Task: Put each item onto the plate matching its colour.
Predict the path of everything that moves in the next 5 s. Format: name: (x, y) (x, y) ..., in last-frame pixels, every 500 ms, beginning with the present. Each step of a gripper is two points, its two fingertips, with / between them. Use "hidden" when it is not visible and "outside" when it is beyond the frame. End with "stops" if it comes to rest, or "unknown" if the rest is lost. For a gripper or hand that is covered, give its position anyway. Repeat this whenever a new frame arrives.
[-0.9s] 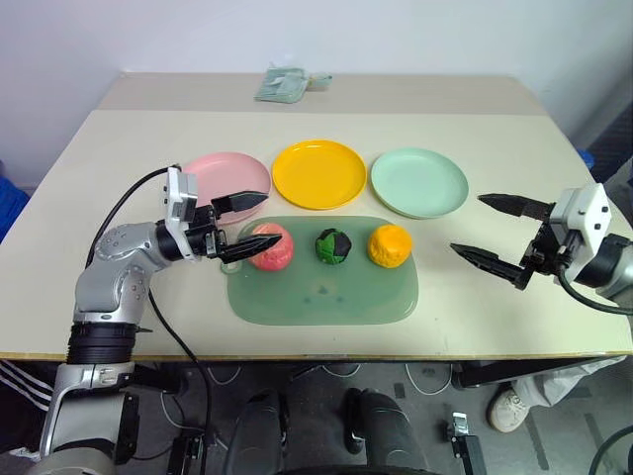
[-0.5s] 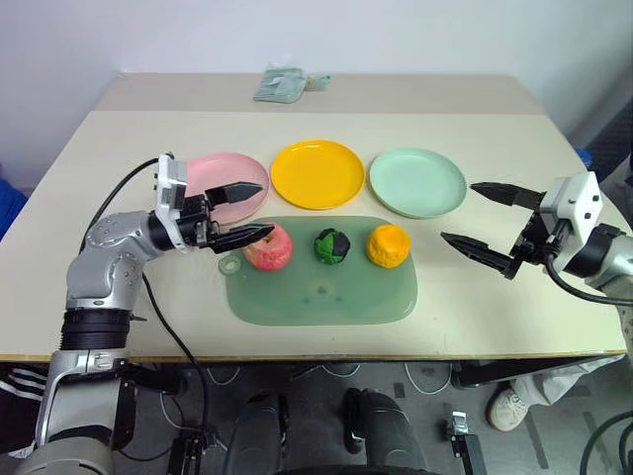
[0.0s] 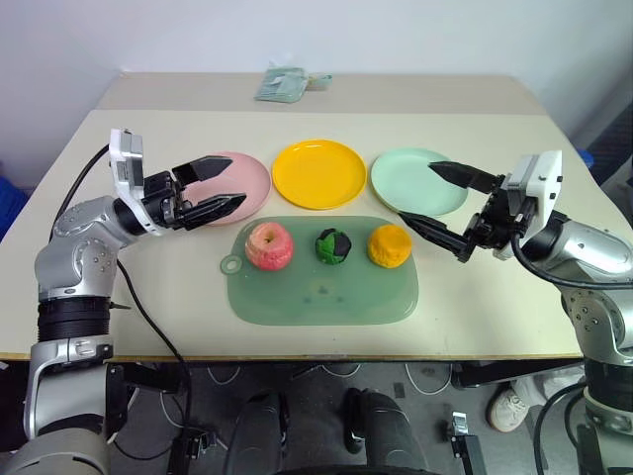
red apple: (269, 245) (269, 245) (269, 245) (268, 241) (257, 192) (228, 171) (220, 173) (213, 175) stops
left gripper: (233, 160)/(247, 196) (259, 197)/(265, 236) (278, 215)/(283, 255) (277, 214)/(286, 254) (253, 166)/(277, 196) (218, 150)/(249, 164) (214, 141)/(247, 152) (243, 173)/(256, 204) (240, 205)/(243, 241) (236, 208)/(239, 247) (234, 209)/(237, 249)
right gripper: (427, 165)/(398, 212) (392, 208)/(373, 270) (392, 223)/(377, 285) (392, 220)/(376, 281) (399, 185)/(374, 241) (385, 162)/(351, 206) (380, 163)/(345, 204) (361, 175)/(329, 216) (324, 200)/(298, 239) (328, 219)/(304, 254) (332, 227)/(309, 260)

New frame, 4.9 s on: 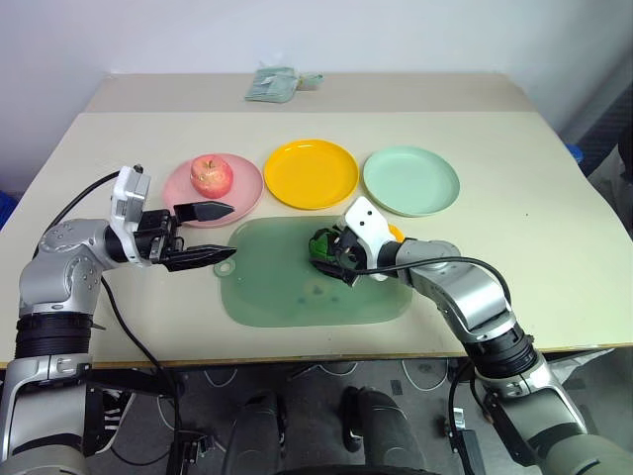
green and black ball: (326, 246) (326, 246) (326, 246) (326, 221) (367, 174) (398, 152) (390, 166) (384, 175) (384, 175) hidden (384, 175)
yellow-orange fruit: (385, 243) (385, 243) (385, 243) (385, 243) (385, 243) (385, 243) (385, 243) (385, 243) (383, 243) (332, 161) (318, 172)
left gripper: (234, 209)/(237, 249) (233, 209)/(237, 249) (233, 206)/(237, 248) (235, 202)/(239, 243) (247, 184)/(259, 222) (257, 171)/(276, 206) (259, 170)/(277, 207) (258, 180)/(270, 218) (255, 193)/(262, 233) (216, 166)/(246, 189) (212, 169)/(246, 190)
right gripper: (332, 227)/(309, 260) (332, 229)/(312, 259) (332, 231)/(317, 258) (335, 208)/(318, 232) (377, 163)/(355, 183) (406, 144)/(384, 160) (422, 142)/(390, 163) (415, 177)/(380, 203) (393, 227)/(364, 251) (342, 145)/(315, 171) (334, 142)/(300, 160)

